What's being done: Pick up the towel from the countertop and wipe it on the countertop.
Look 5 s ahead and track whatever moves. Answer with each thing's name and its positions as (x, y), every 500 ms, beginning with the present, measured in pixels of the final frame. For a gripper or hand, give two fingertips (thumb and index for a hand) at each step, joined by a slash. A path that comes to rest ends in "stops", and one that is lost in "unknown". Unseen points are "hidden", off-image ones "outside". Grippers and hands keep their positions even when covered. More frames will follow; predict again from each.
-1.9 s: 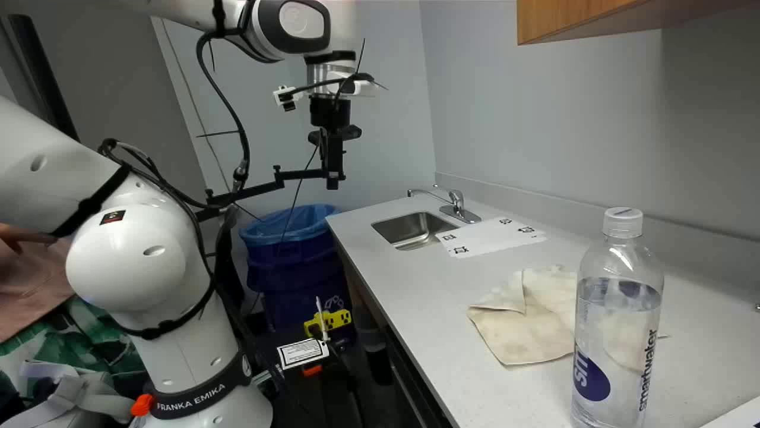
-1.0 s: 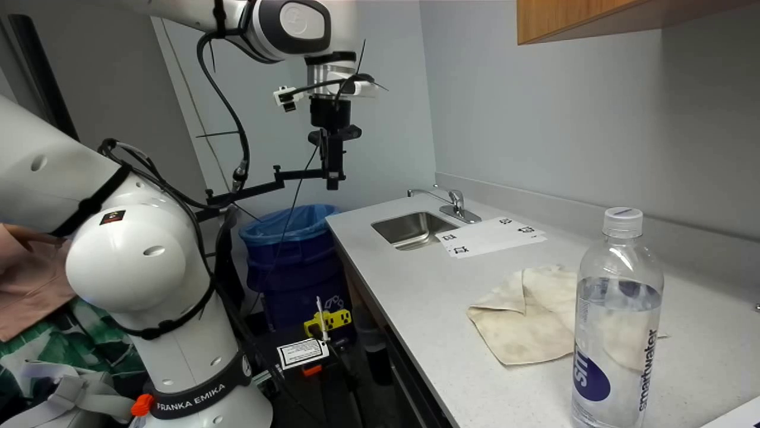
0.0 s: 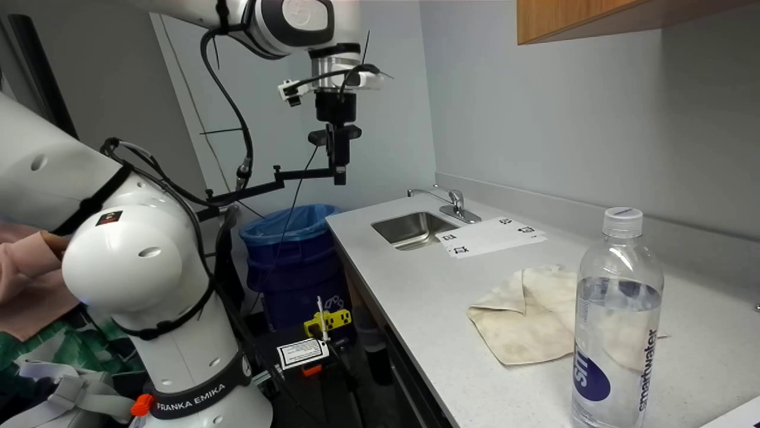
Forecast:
human hand: outside outside outside outside (77, 214)/(91, 224) outside outside outside (141, 331)/(152, 341) outside outside
gripper: (341, 184)/(336, 176) (387, 176)/(377, 171) (444, 184)/(428, 180) (478, 201)/(458, 197) (480, 202)/(460, 197) (500, 213)/(478, 206) (543, 243)/(515, 231) (557, 276)/(528, 261) (560, 307)/(531, 288) (557, 324)/(530, 303) (556, 325)/(536, 309)

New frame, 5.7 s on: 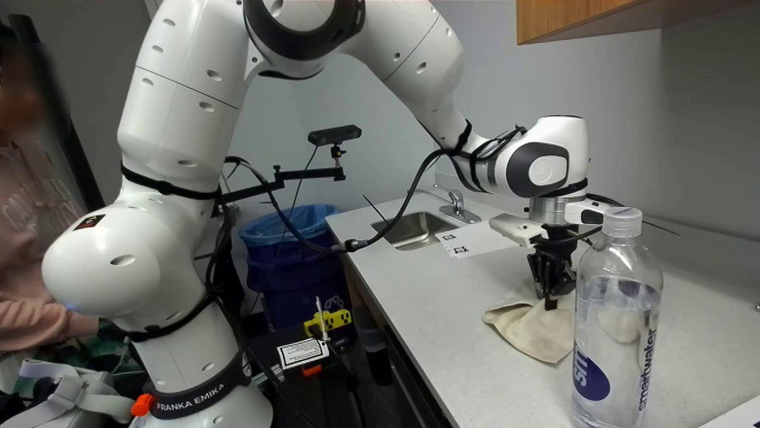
beige towel: (558, 320) (533, 301) (508, 283) (475, 287) (447, 290) (460, 281) (474, 271) (485, 264) (485, 267) (475, 273) (459, 287)
gripper: (551, 309)/(550, 308) (535, 285)/(533, 284) (499, 274)/(498, 273) (462, 277)/(461, 277) (437, 286)/(436, 285) (444, 281)/(443, 280) (473, 262)/(472, 261) (486, 265)/(485, 264) (488, 268)/(487, 268) (473, 275)/(472, 274) (454, 289)/(453, 289)

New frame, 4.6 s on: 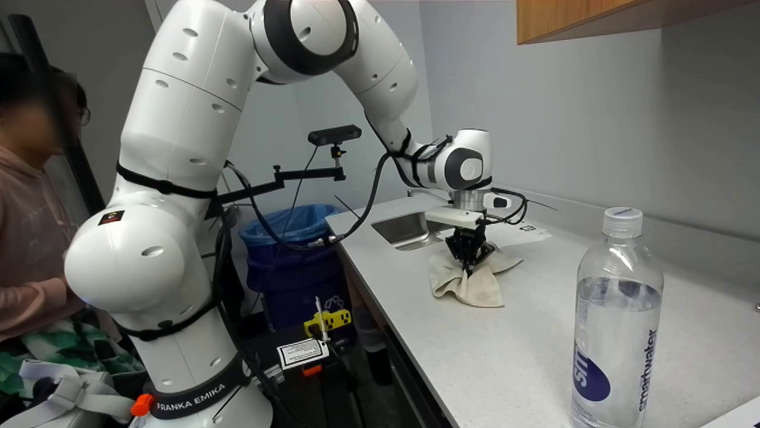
beige towel: (473, 275) (456, 290) (471, 280) (488, 268) (506, 256) (508, 258) (498, 270) (479, 288) (465, 301) (472, 295) (478, 285)
gripper: (469, 277)/(468, 277) (452, 292)/(451, 291) (457, 292)/(456, 291) (484, 272)/(483, 272) (505, 255)/(504, 255) (507, 262)/(506, 262) (493, 272)/(492, 272) (474, 289)/(472, 289) (456, 304)/(455, 304) (464, 296)/(463, 296) (491, 267)/(490, 267)

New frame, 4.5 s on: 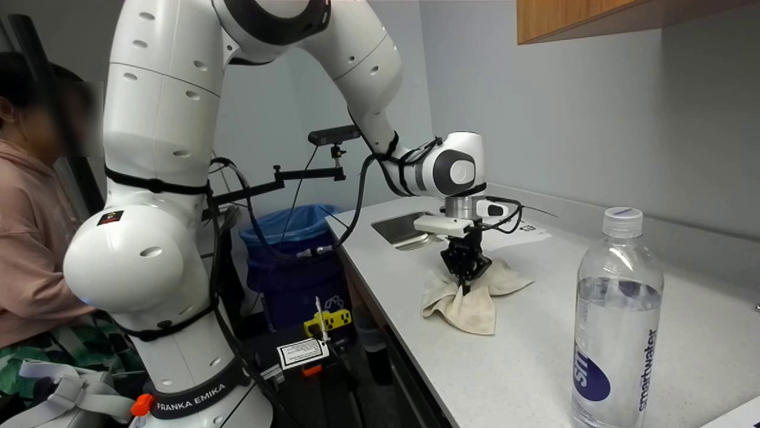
beige towel: (473, 295) (478, 284) (484, 274) (470, 270) (443, 270) (422, 267) (415, 266) (419, 274) stops
human hand: outside outside outside outside (83, 201)/(101, 207) (89, 197)/(106, 203) (92, 195)/(109, 202) (90, 193)/(108, 200) (78, 194)/(97, 199) (53, 198)/(83, 196) (20, 199)/(55, 197)
gripper: (466, 294)/(465, 294) (493, 265)/(491, 265) (492, 258)/(491, 257) (464, 270)/(462, 269) (437, 262)/(436, 262) (417, 259)/(415, 258) (410, 258)/(408, 258) (417, 258)/(399, 255) (427, 251)/(399, 246) (436, 244)/(408, 240) (442, 241)/(414, 236)

